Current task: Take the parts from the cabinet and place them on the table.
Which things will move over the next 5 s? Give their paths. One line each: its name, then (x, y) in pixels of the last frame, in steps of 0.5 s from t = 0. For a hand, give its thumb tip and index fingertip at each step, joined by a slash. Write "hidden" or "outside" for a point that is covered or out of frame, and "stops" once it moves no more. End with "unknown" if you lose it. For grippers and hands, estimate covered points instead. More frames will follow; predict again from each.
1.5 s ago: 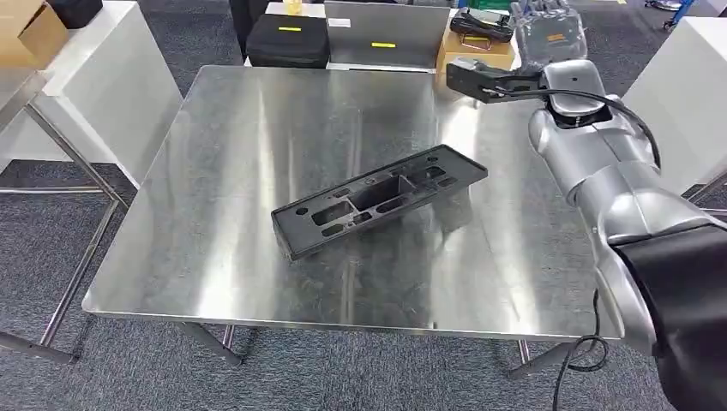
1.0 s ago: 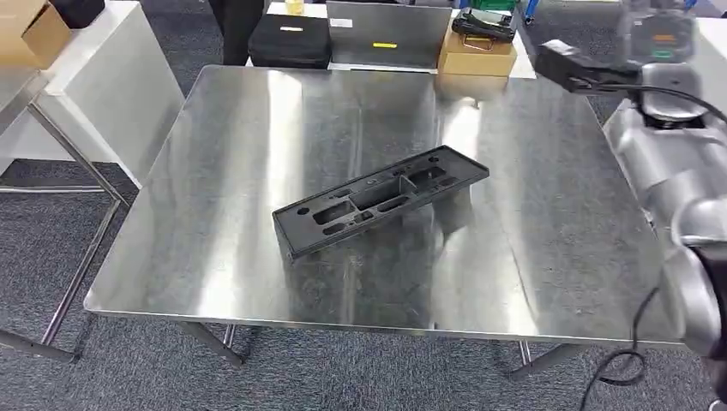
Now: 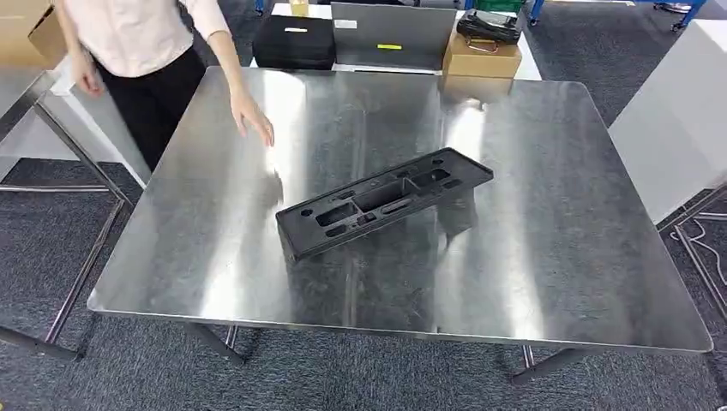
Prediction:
black plastic bracket: (384, 203) (368, 207) (352, 211) (123, 236) hidden hidden hidden hidden hidden hidden hidden
human hand on the left: (97, 87)/(93, 97) (72, 112)/(73, 120) (48, 137)/(52, 143) outside outside outside outside outside outside outside outside
human hand on the right: (243, 135)/(268, 145) (247, 184)/(275, 187) (250, 233)/(282, 228) (5, 241)/(27, 246) outside outside outside outside outside outside outside

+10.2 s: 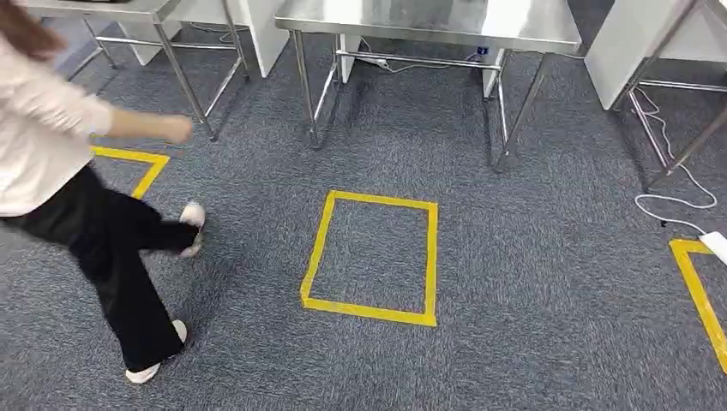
silver hand of second robot: outside outside outside outside outside (136, 118)/(144, 132) (206, 97)/(211, 110) (254, 83)/(258, 97) (318, 79)/(317, 94) (369, 77)/(367, 92) (419, 81)/(415, 97)

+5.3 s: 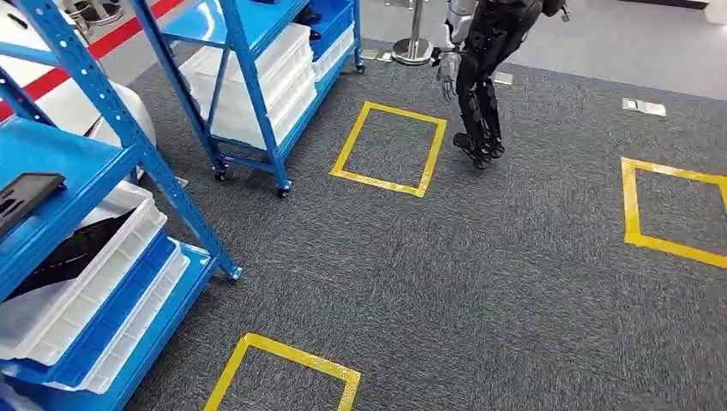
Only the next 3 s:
silver hand of second robot: (456, 84)/(450, 100) (530, 102)/(521, 118) (590, 124)/(579, 139) (669, 170)/(657, 183) (725, 205)/(717, 217) outside outside

